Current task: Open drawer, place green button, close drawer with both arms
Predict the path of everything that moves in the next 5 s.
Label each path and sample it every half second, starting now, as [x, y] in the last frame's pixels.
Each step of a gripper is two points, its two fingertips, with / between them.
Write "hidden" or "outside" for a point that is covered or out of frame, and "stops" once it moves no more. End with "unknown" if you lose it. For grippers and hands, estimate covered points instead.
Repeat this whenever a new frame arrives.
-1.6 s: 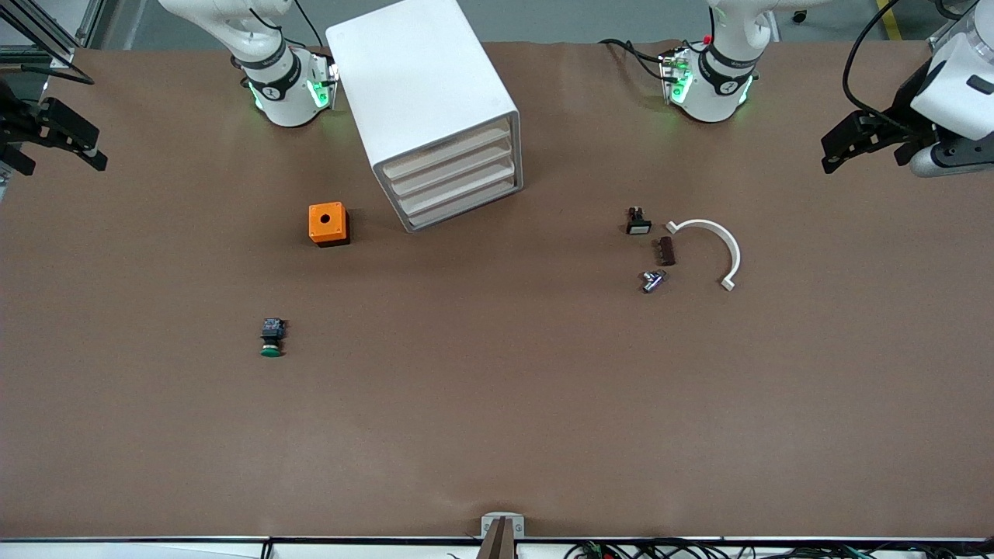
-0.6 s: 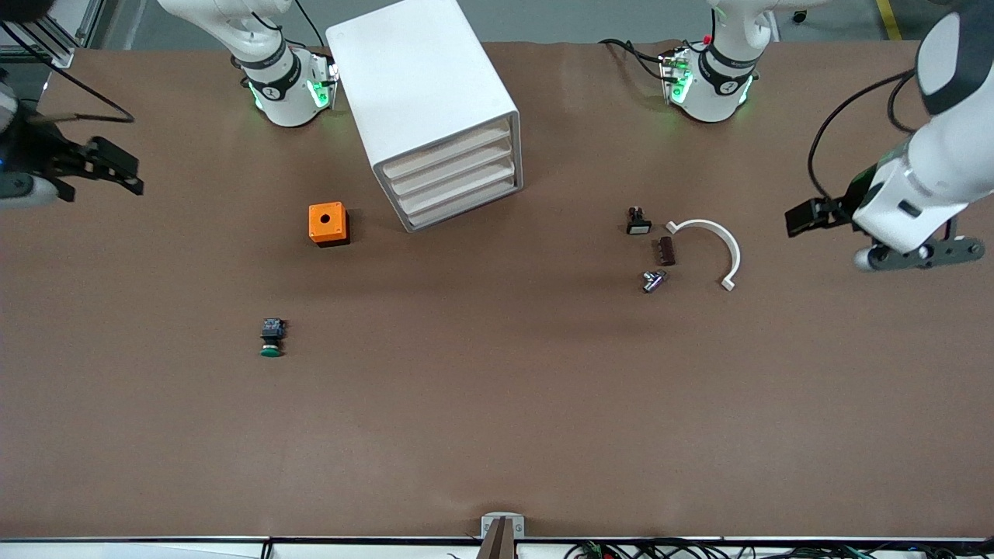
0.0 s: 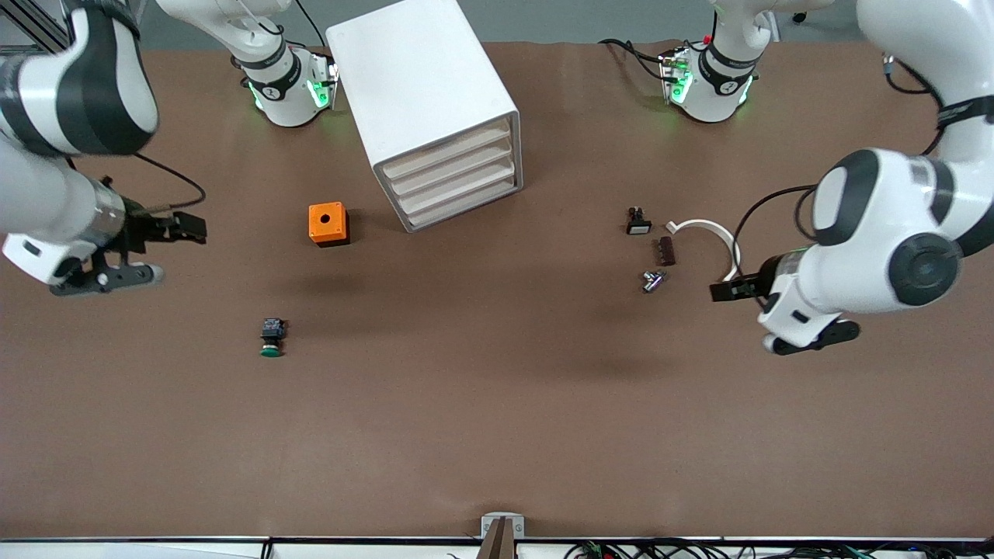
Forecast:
green push button: [272, 337] [272, 337] [272, 337] [272, 337] [272, 337] [272, 337] [272, 337] [272, 337] [271, 339] [278, 331] [299, 301]
white drawer: [441, 161] [441, 161] [441, 161] [441, 161] [441, 161] [441, 161] [441, 161] [441, 161] [447, 172] [460, 197] [467, 213]
robot's left gripper: [713, 291]/[762, 279] [598, 288]/[635, 261] [534, 260]/[554, 222] [507, 237]/[516, 197] [488, 222]/[489, 185] [484, 214]/[481, 189] [474, 196]/[471, 178] [467, 188]/[465, 177] [474, 199]/[473, 194] [500, 245]/[499, 240] [518, 270]/[516, 253]
robot's right gripper: [147, 250]/[202, 241] [176, 291]/[226, 283] [197, 315]/[242, 311] [225, 321]/[268, 320] [236, 324]/[276, 329] [245, 318]/[283, 323] [250, 318]/[289, 322] [251, 321]/[290, 324] [264, 324]/[281, 325] [257, 329]/[275, 329] [266, 283]/[286, 284]

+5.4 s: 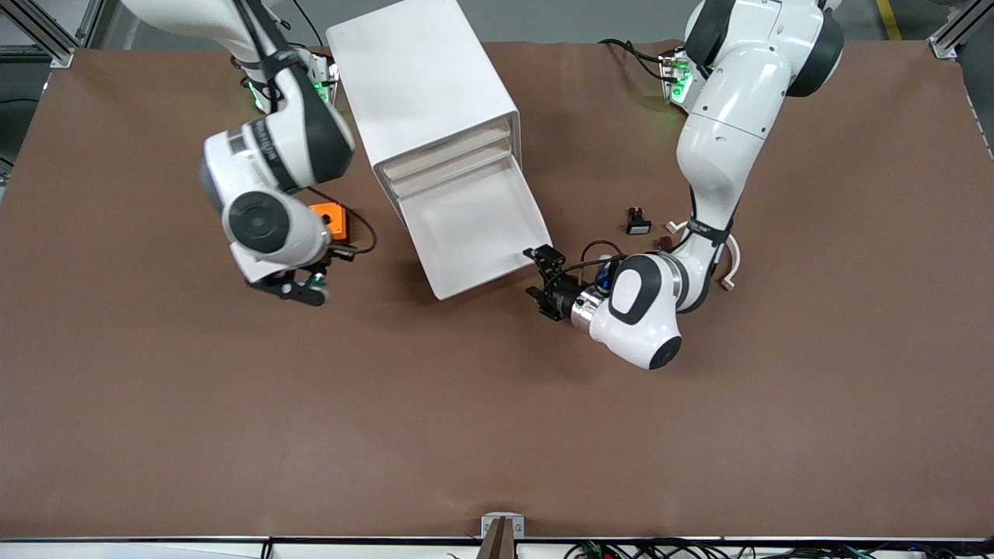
green push button: [317, 276] [386, 232] [420, 219] [448, 222] [458, 230] [461, 233] [461, 233] [461, 233] [461, 233] hidden hidden
white drawer: [472, 227] [472, 227] [472, 227] [472, 227] [472, 227] [472, 227] [472, 227] [472, 227] [472, 227] [467, 215] [458, 196]
robot's left gripper: [527, 287]/[524, 252] [549, 307]/[552, 267] [584, 332]/[597, 290] [612, 340]/[637, 301] [637, 342]/[671, 307] [646, 340]/[684, 306] [636, 337]/[677, 309] [584, 333]/[628, 315] [520, 321]/[564, 311] [508, 307]/[549, 300] [482, 274]/[522, 267]
robot's right gripper: [315, 243]/[336, 249] [395, 202]/[412, 215] [436, 200]/[447, 216] [465, 207]/[474, 223] [468, 215]/[477, 231] [470, 216]/[479, 232] [464, 197]/[484, 231] [395, 179]/[429, 216] [265, 195]/[315, 217] [174, 199]/[226, 206] [118, 220]/[170, 217]

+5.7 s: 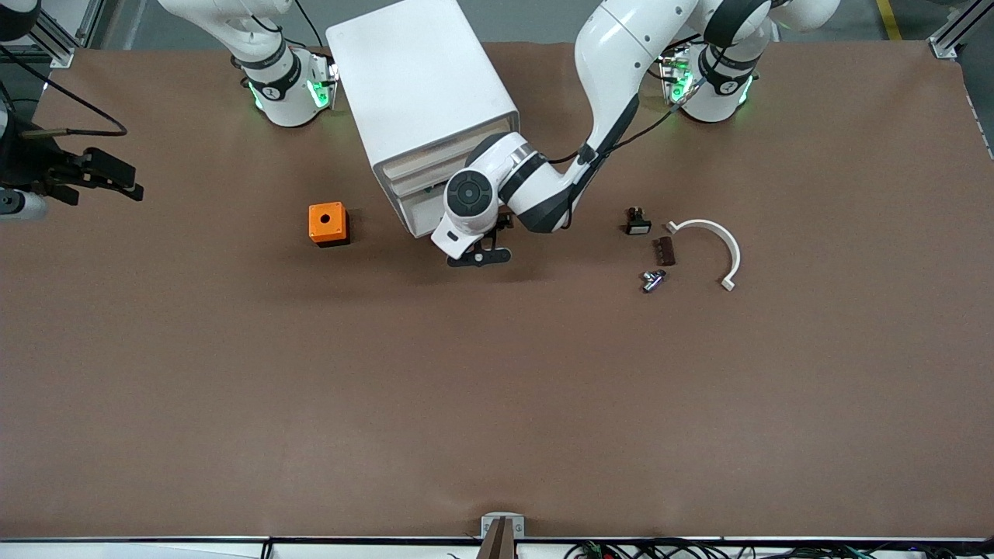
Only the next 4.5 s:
robot's left gripper: [457, 229]/[495, 225] [447, 212]/[484, 206] [453, 231]/[492, 221] [551, 322]/[591, 299] [664, 345]/[701, 312] [766, 293]/[817, 266] [836, 218]/[900, 200] [850, 198]/[918, 185] [849, 167]/[916, 156] [841, 167]/[906, 157]
robot's right gripper: [79, 199]/[138, 195] [52, 180]/[115, 176] [45, 180]/[110, 177] [46, 184]/[111, 181] [51, 202]/[115, 199] [53, 199]/[116, 197] [53, 195]/[115, 197] [38, 196]/[103, 193] stops

